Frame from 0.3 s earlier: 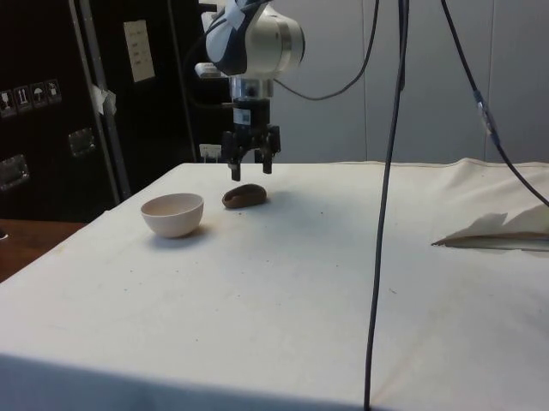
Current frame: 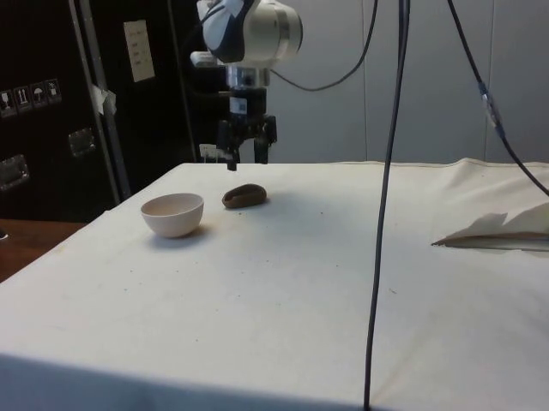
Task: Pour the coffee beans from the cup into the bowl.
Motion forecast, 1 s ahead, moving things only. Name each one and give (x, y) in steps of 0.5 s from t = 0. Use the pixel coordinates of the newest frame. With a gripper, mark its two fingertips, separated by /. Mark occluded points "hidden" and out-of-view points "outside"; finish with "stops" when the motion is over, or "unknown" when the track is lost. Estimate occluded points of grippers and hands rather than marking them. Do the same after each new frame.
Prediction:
black two-finger gripper: (232, 170)/(263, 163) (226, 155)/(259, 149) (238, 140)/(270, 134)

